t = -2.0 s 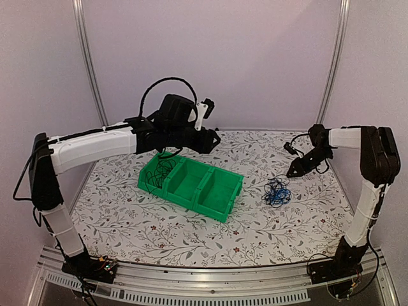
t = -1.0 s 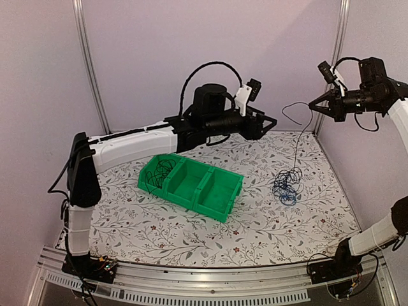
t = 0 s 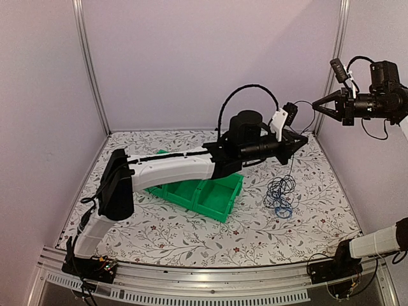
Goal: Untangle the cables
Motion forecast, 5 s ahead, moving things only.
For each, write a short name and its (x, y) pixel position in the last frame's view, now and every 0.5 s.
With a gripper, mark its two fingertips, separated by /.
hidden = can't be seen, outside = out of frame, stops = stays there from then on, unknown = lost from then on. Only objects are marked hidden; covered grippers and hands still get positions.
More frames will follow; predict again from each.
dark navy cable: (288, 169) (289, 168) (287, 171) (286, 166) (282, 146) (286, 131) (289, 115) (253, 106) (217, 110) (212, 114) (209, 109)
black cable: (280, 190) (283, 189) (280, 193) (281, 185) (272, 174) (277, 174) (288, 181) (283, 183) (254, 195) (248, 200) (251, 195)
bright blue cable: (282, 208) (282, 208) (283, 210) (283, 208) (271, 203) (272, 198) (280, 193) (285, 193) (284, 196) stops
black cable: (277, 197) (280, 196) (277, 201) (278, 193) (270, 183) (274, 184) (283, 188) (287, 190) (283, 193) stops
robot's left gripper: (307, 141)/(307, 141) (297, 128)/(309, 137) (304, 143)/(304, 143) (303, 119)/(303, 119) (307, 91)/(307, 91) (301, 62)/(301, 62) (281, 25)/(281, 25) outside outside outside outside
robot's right gripper: (314, 106)/(314, 106) (314, 105)/(314, 105) (311, 106)/(311, 106) (298, 171)/(302, 156) (282, 163)/(283, 160) (285, 168)/(285, 168) (297, 169)/(302, 169) (308, 184)/(318, 185) (295, 166)/(303, 157) (263, 193)/(266, 176) (256, 178)/(256, 178)

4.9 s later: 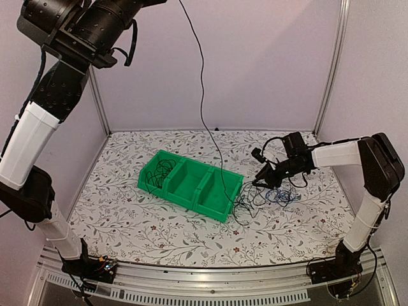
dark navy cable: (209, 116) (222, 90) (185, 113) (128, 155) (154, 161) (164, 168) (162, 177) (161, 186) (155, 180) (147, 161) (129, 143)
black cable: (249, 201) (267, 177) (240, 211) (166, 276) (154, 283) (159, 282) (160, 283) (160, 283) (161, 278) (193, 255) (241, 214)
robot's left gripper: outside outside outside outside outside outside (137, 7)/(137, 7) (152, 67)/(152, 67) (135, 61)/(135, 61) (108, 59)/(108, 59) (40, 41)/(40, 41)
robot's right gripper: (254, 184)/(257, 178) (287, 172)/(287, 172) (298, 173)/(298, 173) (266, 179)/(269, 170) (244, 197)/(239, 181) (236, 207)/(229, 188) (212, 248)/(198, 231) (194, 278)/(175, 264) (181, 283)/(170, 276) (209, 261)/(209, 261) (277, 197)/(277, 197)

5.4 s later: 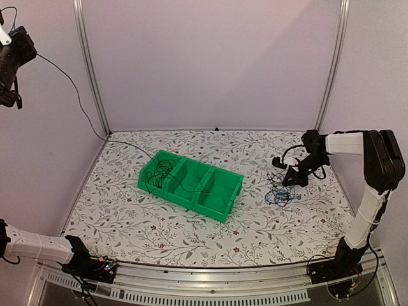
dark navy cable: (113, 131) (90, 131) (113, 127) (137, 124) (145, 125) (143, 113) (147, 101) (151, 97) (153, 94) (158, 108) (163, 141)
robot's left gripper: (28, 33)/(28, 33) (68, 29)/(68, 29) (83, 26)/(83, 26) (117, 22)/(117, 22) (128, 22)/(128, 22) (111, 30)/(111, 30) (104, 34)/(104, 34) (111, 43)/(111, 43) (103, 42)/(103, 42) (108, 46)/(108, 46) (118, 90)/(118, 90)
robot's right gripper: (284, 185)/(284, 184) (281, 181)/(282, 171) (255, 157)/(256, 141) (186, 158)/(188, 141) (160, 173)/(160, 164) (160, 153)/(160, 153) (169, 100)/(170, 100) (181, 102)/(181, 102) (181, 90)/(182, 90) (184, 86)/(184, 86) (187, 143)/(187, 143)

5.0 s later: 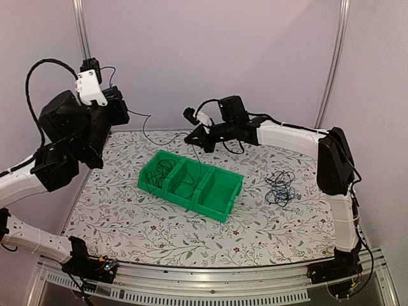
dark navy cable: (163, 140) (168, 155) (180, 171) (190, 171) (190, 175) (189, 179) stops
robot's left gripper: (117, 89)/(117, 89) (137, 107)/(137, 107) (165, 137)/(165, 137) (188, 134)/(188, 134) (189, 154)/(189, 154) (189, 174)/(189, 174) (187, 174)/(196, 176) (175, 173)/(190, 177) (196, 164)/(206, 165) (204, 167)/(210, 167) (201, 171)/(205, 170)
robot's right gripper: (187, 141)/(187, 141) (190, 164)/(191, 164) (197, 178)/(200, 170) (224, 161)/(227, 150) (245, 169)/(250, 159) (248, 170)/(252, 159) (249, 168)/(253, 158) (257, 160)/(263, 150) (255, 162)/(260, 154) (252, 167)/(257, 160) (252, 167)/(257, 160)

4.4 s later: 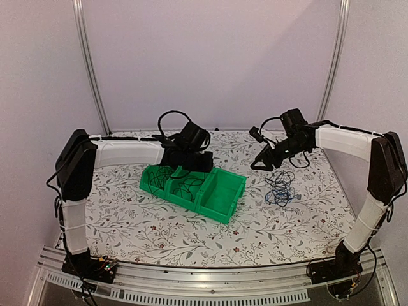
robot's left gripper: (205, 165)/(212, 165) (200, 169)/(206, 168) (206, 171)/(206, 171) (190, 179)/(190, 179) (199, 167)/(207, 167) (205, 170)/(205, 170) (190, 162)/(190, 162) (189, 185)/(189, 185) (189, 180)/(200, 181) (191, 159)/(205, 159) (197, 149)/(211, 149)
robot's right gripper: (252, 167)/(257, 160) (252, 167)/(257, 160) (252, 167)/(257, 161) (251, 167)/(256, 161) (251, 169)/(256, 163) (251, 170)/(256, 164) (251, 171)/(256, 166) (251, 173)/(256, 168) (277, 166)/(283, 163) (294, 171)/(300, 169) (292, 175)/(294, 175)

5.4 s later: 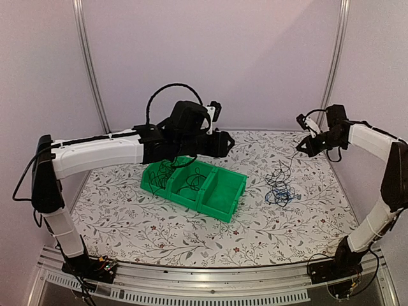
black cable: (280, 174) (287, 141) (284, 153) (297, 123) (306, 151) (289, 123) (296, 139) (301, 144) (299, 138) (293, 142) (292, 135)
robot's left gripper: (220, 142)/(234, 144) (277, 107)/(295, 116) (281, 163)/(284, 165) (280, 177)/(280, 178) (258, 184)/(264, 188) (264, 166)/(275, 173) (256, 164)/(265, 165) (273, 179)/(277, 181) (278, 182)/(280, 182) (277, 175)/(281, 175) (258, 173)/(265, 172)
robot's right gripper: (298, 148)/(298, 148) (307, 77)/(307, 77) (315, 39)/(315, 39) outside outside outside outside stops

